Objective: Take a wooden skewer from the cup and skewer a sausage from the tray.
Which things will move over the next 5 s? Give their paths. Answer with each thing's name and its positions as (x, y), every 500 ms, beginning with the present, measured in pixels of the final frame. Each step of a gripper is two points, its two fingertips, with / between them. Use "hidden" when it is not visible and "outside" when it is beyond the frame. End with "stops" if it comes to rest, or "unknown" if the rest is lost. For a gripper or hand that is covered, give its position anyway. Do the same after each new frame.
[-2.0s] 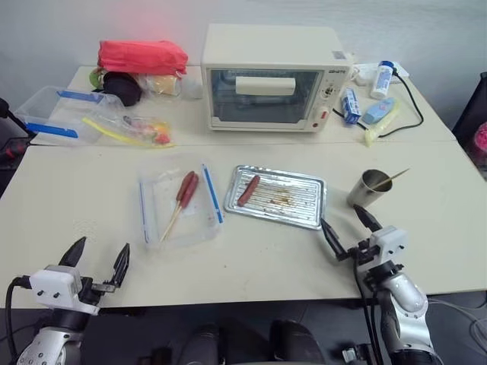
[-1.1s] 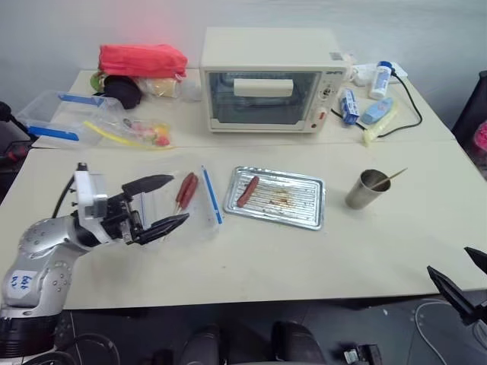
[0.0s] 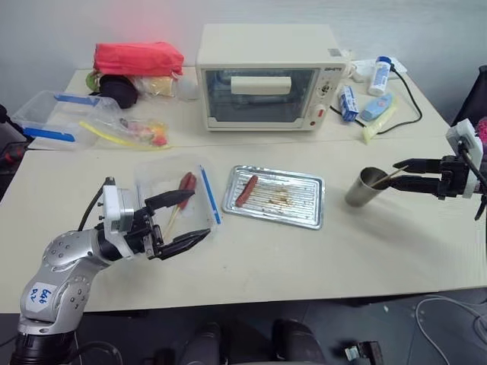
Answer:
wooden skewer: (381, 180) (381, 180) (392, 153) (300, 172) (259, 186) (253, 185) (252, 177) (164, 182) (135, 185) (137, 177) (139, 178)
left gripper: (195, 192)/(211, 230) (196, 188)/(212, 226) (196, 183)/(213, 222) (230, 170)/(245, 212) (248, 169)/(261, 205) (250, 179)/(255, 190) (243, 178)/(246, 184) (164, 179)/(168, 184) (134, 183)/(138, 187) (134, 177)/(138, 180) (135, 177)/(140, 181)
right gripper: (385, 181)/(393, 165) (386, 175)/(387, 172) (409, 138)/(410, 135) (323, 150)/(324, 146) (280, 168)/(280, 164) (275, 174)/(275, 168) (279, 186)/(276, 171) (344, 238)/(350, 205) (317, 231)/(320, 194) (253, 208)/(247, 176) (240, 220)/(231, 189)

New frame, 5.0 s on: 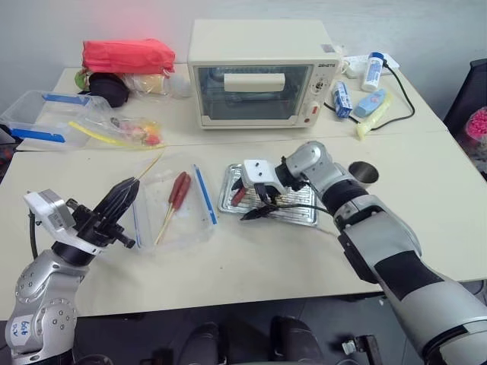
wooden skewer: (139, 178) (140, 177) (140, 177) (141, 179) (153, 185) (181, 201) (209, 217) (216, 220) (220, 221) (224, 221) (231, 217)
red sausage: (243, 190) (246, 191) (250, 192) (257, 192) (267, 193) (272, 195) (277, 197) (275, 205) stops
left gripper: (135, 177)/(140, 181) (136, 177)/(140, 180) (137, 177)/(141, 180) (139, 177)/(143, 181) (151, 184)/(155, 188) (181, 199)/(184, 204) (212, 214)/(213, 221) (217, 216)/(218, 223) (220, 218)/(222, 224) (223, 218)/(225, 224) (231, 214)/(232, 220)
right gripper: (240, 220)/(231, 189) (245, 215)/(236, 186) (252, 212)/(239, 182) (257, 205)/(249, 187) (264, 200)/(260, 191) (268, 202)/(264, 195) (272, 205)/(269, 198) (271, 212)/(267, 205) stops

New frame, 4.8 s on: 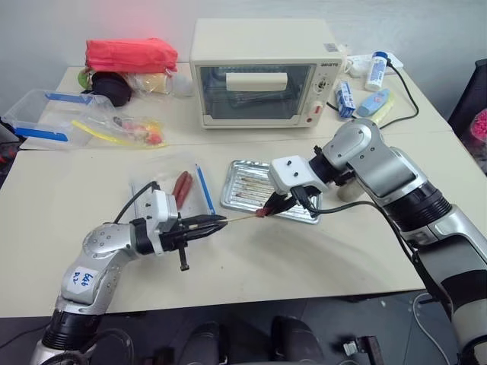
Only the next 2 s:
wooden skewer: (227, 221) (238, 211) (247, 210) (221, 210) (166, 198)
red sausage: (272, 208) (275, 205) (279, 205) (252, 202) (189, 182)
left gripper: (226, 217)/(228, 224) (238, 208)/(238, 214) (247, 207)/(247, 213) (217, 209)/(218, 214) (159, 202)/(162, 206)
right gripper: (268, 215)/(264, 208) (269, 211)/(265, 204) (263, 218)/(256, 204) (288, 230)/(274, 199) (315, 232)/(312, 190)

